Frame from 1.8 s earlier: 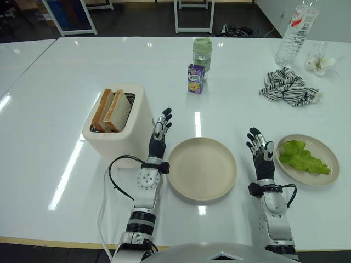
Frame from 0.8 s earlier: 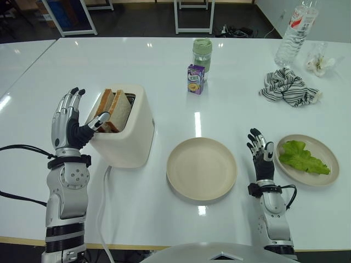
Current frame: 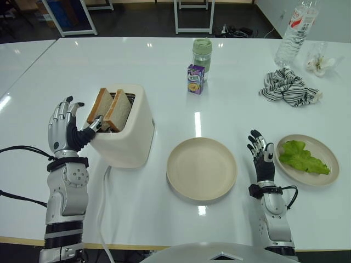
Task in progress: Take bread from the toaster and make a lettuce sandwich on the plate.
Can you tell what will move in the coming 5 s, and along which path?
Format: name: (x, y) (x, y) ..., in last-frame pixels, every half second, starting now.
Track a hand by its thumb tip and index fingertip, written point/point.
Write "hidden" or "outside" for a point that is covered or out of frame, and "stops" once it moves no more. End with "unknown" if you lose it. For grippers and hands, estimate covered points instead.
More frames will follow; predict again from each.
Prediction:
slice of white bread: (103, 111) (97, 97) (136, 98) (187, 122) (202, 159) (206, 173) stops
left robot hand: (101, 117)/(83, 104) (90, 104)/(78, 94) (123, 107)/(112, 96) (172, 126)/(163, 114) (193, 150)/(190, 141) (198, 161)/(195, 149) (194, 152)/(190, 131) (185, 142)/(184, 115) (177, 142)/(187, 118) (174, 142)/(189, 119) (174, 142)/(189, 120)
right robot hand: (271, 144)/(253, 130) (272, 144)/(255, 130) (271, 144)/(254, 131) (271, 144)/(255, 132) (274, 145)/(257, 132) (274, 145)/(258, 133) (274, 145)/(259, 132) (279, 150)/(274, 133) (295, 161)/(308, 141) (304, 166)/(315, 150) (308, 161)/(312, 151)

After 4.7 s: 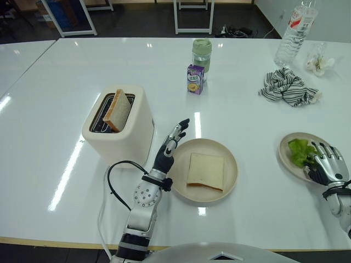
slice of white bread: (119, 112) (119, 112) (119, 112) (119, 112) (119, 112) (119, 112) (119, 112) (119, 112) (117, 96) (116, 79) (157, 104)
green lettuce leaf: (307, 155) (303, 151) (240, 146) (211, 156) (208, 166) stops
left robot hand: (174, 142)/(189, 119) (174, 142)/(189, 120) (165, 137)/(180, 117) (162, 135)/(177, 117) (163, 135)/(177, 118) (163, 135)/(177, 119) (166, 131)/(171, 99) (122, 117)/(89, 85) (111, 103)/(88, 81) (100, 90)/(86, 76) (140, 105)/(133, 96)
right robot hand: (305, 166)/(311, 154) (309, 157)/(313, 148) (250, 152)/(250, 141) (220, 163)/(217, 152) (215, 178)/(213, 164) (216, 184)/(214, 168) (274, 155)/(261, 118) (274, 155)/(261, 125) (273, 155)/(262, 128) (271, 155)/(263, 130) (278, 154)/(270, 132)

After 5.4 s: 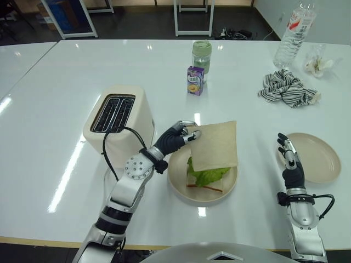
slice of white bread: (213, 146) (211, 154) (209, 160) (207, 164) stops
left robot hand: (200, 133)/(196, 124) (201, 139)/(198, 131) (201, 145)/(198, 138) (201, 150)/(199, 143) (201, 151)/(199, 144) (201, 151)/(199, 144) (200, 142)/(196, 129) (200, 134)/(193, 113) (199, 125)/(190, 98) (178, 152)/(175, 134) (157, 180)/(160, 170)
right robot hand: (288, 152)/(279, 133) (276, 156)/(267, 139) (269, 158)/(263, 140) (268, 159)/(263, 139) (216, 196)/(217, 156) (202, 206)/(204, 168) (200, 206)/(201, 169) (197, 206)/(199, 170) (195, 207)/(196, 172) (223, 206)/(222, 183) (252, 205)/(249, 194)

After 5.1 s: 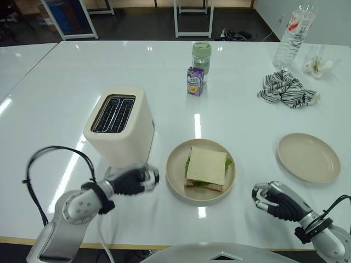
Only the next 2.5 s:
slice of white bread: (204, 173) (204, 173) (206, 161) (207, 150) (207, 139) (208, 133)
slice of white bread: (206, 166) (206, 166) (208, 152) (209, 141) (210, 130) (210, 124)
green lettuce leaf: (207, 169) (207, 169) (208, 156) (209, 145) (210, 135) (210, 128)
large beige plate: (201, 170) (201, 170) (203, 156) (205, 145) (206, 135) (206, 128)
left robot hand: (153, 185)/(157, 178) (161, 219)/(165, 212) (177, 191)/(179, 185) (180, 163)/(184, 154) (184, 134)/(189, 123) (186, 117)/(192, 104)
right robot hand: (257, 204)/(254, 196) (240, 221)/(237, 214) (219, 199)/(218, 192) (239, 170)/(231, 157) (259, 142)/(244, 121) (271, 125)/(252, 100)

